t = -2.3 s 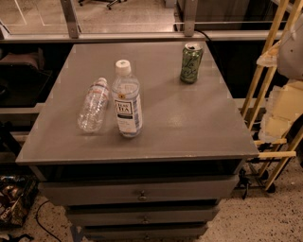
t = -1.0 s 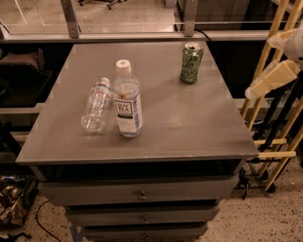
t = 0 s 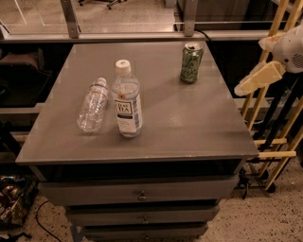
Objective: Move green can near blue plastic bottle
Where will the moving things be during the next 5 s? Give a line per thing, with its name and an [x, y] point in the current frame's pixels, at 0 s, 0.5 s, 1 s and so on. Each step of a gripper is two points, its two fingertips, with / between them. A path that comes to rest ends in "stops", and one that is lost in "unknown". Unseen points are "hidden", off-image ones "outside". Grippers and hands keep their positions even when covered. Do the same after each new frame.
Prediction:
green can: [191, 63] [191, 63] [191, 63] [191, 63] [191, 63] [190, 64] [189, 63] [194, 54] [195, 65] [194, 80] [193, 84]
robot gripper: [238, 91]/[261, 43] [210, 88]/[234, 47] [190, 85]/[216, 49] [182, 76]/[211, 44] [177, 70]/[207, 40] [179, 63]/[194, 46] [180, 60]/[188, 47] [185, 54]/[191, 37] [188, 68]/[191, 46] [189, 85]/[188, 59] [187, 88]/[186, 63]

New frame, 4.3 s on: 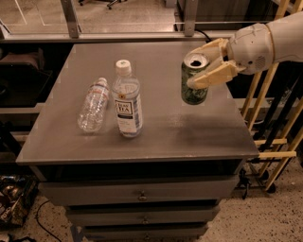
green can: [195, 78] [193, 83] [186, 89] [179, 96] [176, 101] [170, 103] [166, 108] [163, 111] [162, 111] stops
robot gripper: [189, 84]/[189, 58] [188, 87]/[186, 62] [180, 93]/[179, 69] [172, 100]/[171, 76] [169, 104]/[169, 80] [163, 106]/[163, 82] [160, 111]/[160, 86] [158, 113]/[158, 89] [157, 113]/[157, 89] [156, 113]/[156, 89] [157, 118]/[158, 84]

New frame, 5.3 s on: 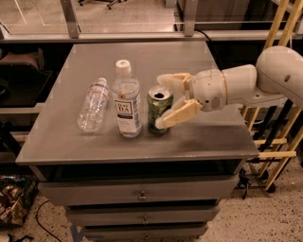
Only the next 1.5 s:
robot gripper: [158, 124]/[160, 79] [172, 121]/[170, 73] [187, 119]/[180, 66] [196, 117]/[187, 62]

